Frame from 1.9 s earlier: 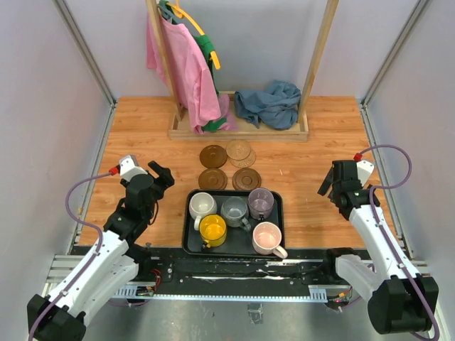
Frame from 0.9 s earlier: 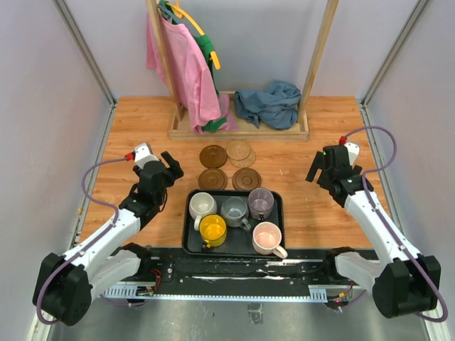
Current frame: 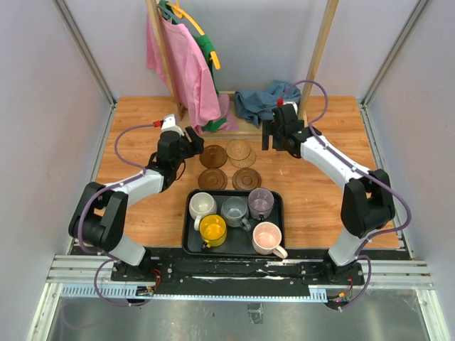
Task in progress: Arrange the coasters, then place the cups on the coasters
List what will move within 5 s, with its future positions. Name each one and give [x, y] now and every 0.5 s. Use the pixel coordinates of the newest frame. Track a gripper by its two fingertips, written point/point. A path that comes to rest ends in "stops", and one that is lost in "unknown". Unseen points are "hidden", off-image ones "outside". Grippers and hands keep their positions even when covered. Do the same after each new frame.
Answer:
dark brown wooden coaster: [213, 156] [213, 156] [213, 156] [213, 156] [211, 157] [207, 158] stops
light woven coaster: [242, 156] [242, 156] [242, 156] [242, 156] [249, 156] [258, 155] [263, 154] [261, 155] stops
robot's left gripper: [188, 143]/[203, 139] [208, 146]/[215, 145] [222, 146]/[227, 146] [237, 146]/[244, 147] [234, 152]/[241, 152] [225, 149]/[233, 149] [224, 149]/[232, 149] [229, 155]/[237, 154] [227, 152]/[236, 151] [221, 142]/[231, 141] [204, 160]/[214, 159]
robot's right gripper: [266, 145]/[290, 145] [245, 150]/[247, 150] [242, 156]/[243, 156] [248, 158]/[248, 157] [246, 161]/[246, 161] [261, 158]/[262, 158] [270, 158]/[270, 158] [264, 159]/[265, 159] [264, 160]/[265, 160] [261, 152]/[263, 152] [248, 175]/[249, 175]

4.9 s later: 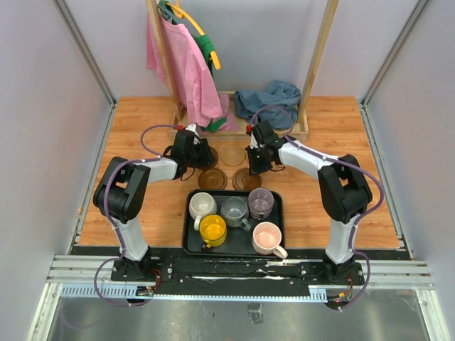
dark brown wooden coaster: [205, 158] [202, 159] [196, 158] [190, 156] [186, 154] [185, 151] [185, 151] [184, 151] [182, 155] stops
dark brown wooden coaster: [247, 180] [247, 180] [258, 180] [277, 176] [292, 166] [298, 159] stops
robot's left gripper: [205, 161]/[215, 159] [198, 159]/[208, 156] [192, 156]/[202, 153] [183, 154]/[192, 150] [183, 152]/[192, 148] [184, 147]/[193, 143] [181, 142]/[190, 138] [183, 152]/[192, 148] [181, 157]/[190, 153] [184, 146]/[193, 142] [208, 166]/[208, 166]
robot's right gripper: [249, 175]/[251, 175] [245, 179]/[246, 179] [261, 182]/[262, 182] [288, 176]/[289, 176] [302, 161]/[302, 161] [299, 157]/[299, 157] [298, 150]/[299, 150] [296, 145]/[296, 146] [295, 143]/[296, 143] [294, 146]/[295, 146] [294, 150]/[294, 150]

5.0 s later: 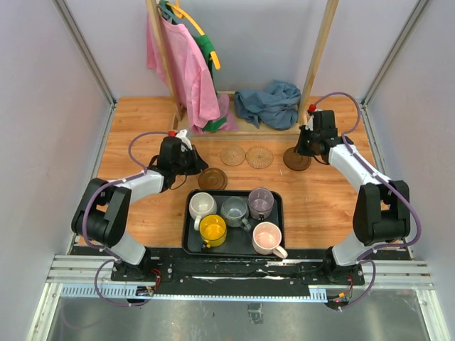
dark brown wooden coaster: [213, 180] [213, 180] [213, 180] [209, 171] [208, 161] [209, 157] stops
robot's left gripper: [208, 166]/[208, 166] [213, 177]/[213, 177] [216, 178]/[217, 178] [212, 167]/[212, 167] [209, 156]/[209, 156] [211, 153]/[211, 153] [213, 154]/[213, 154] stops
robot's right gripper: [294, 151]/[294, 151] [294, 151]/[294, 151] [292, 151]/[293, 152] [292, 150]/[292, 150] [283, 146]/[283, 146] [270, 145]/[271, 145] [257, 146]/[258, 146] [245, 152]/[246, 151] [241, 154]/[242, 154] [243, 159]/[244, 159] [244, 160]/[245, 160]

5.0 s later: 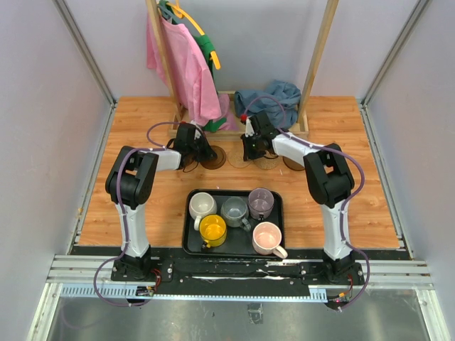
robot's left gripper: [216, 155]/[216, 155] [216, 155]/[216, 155] [214, 153]/[214, 153] [210, 150]/[210, 150] [186, 155]/[186, 155] [194, 149]/[194, 149] [197, 149]/[197, 149] [190, 148]/[190, 148] [179, 150]/[179, 150] [180, 155]/[180, 155] [179, 158]/[179, 158]
robot's right gripper: [244, 160]/[245, 160] [241, 160]/[242, 160] [242, 150]/[243, 149] [263, 148]/[264, 148] [306, 145]/[307, 145] [310, 144]/[310, 144] [311, 145]/[312, 145] [311, 149]/[311, 150] stops

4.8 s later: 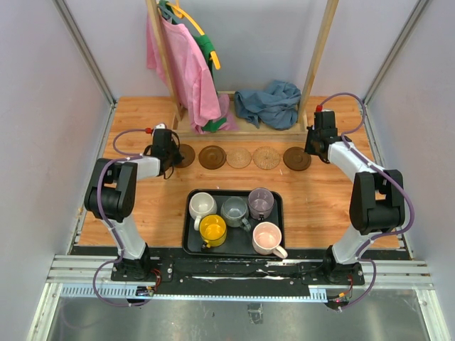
robot's left gripper: [179, 157]/[180, 157] [179, 159]/[179, 159] [179, 159]/[179, 159] [180, 150]/[180, 150] [189, 135]/[189, 135] [209, 149]/[209, 149] [213, 155]/[213, 155] [210, 158]/[210, 158] [209, 159]/[209, 159] [210, 159]/[210, 159] [211, 140]/[211, 140]

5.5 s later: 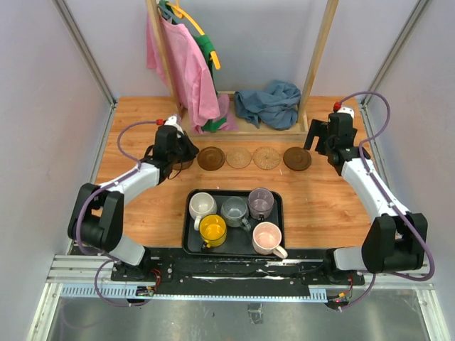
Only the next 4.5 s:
robot's left gripper: [197, 149]/[198, 149] [179, 158]/[182, 157] [168, 167]/[172, 164] [166, 169]/[169, 167] [166, 176]/[169, 174] [167, 183]/[171, 181] [166, 185]/[175, 180] [163, 197]/[179, 188] [163, 200]/[182, 191] [166, 199]/[185, 190]
robot's right gripper: [309, 142]/[335, 148] [322, 148]/[347, 157] [322, 158]/[324, 159] [316, 158]/[316, 158] [316, 168]/[316, 168] [284, 187]/[300, 186] [282, 194]/[302, 192] [277, 197]/[298, 194] [264, 203]/[290, 196] [264, 215]/[289, 208]

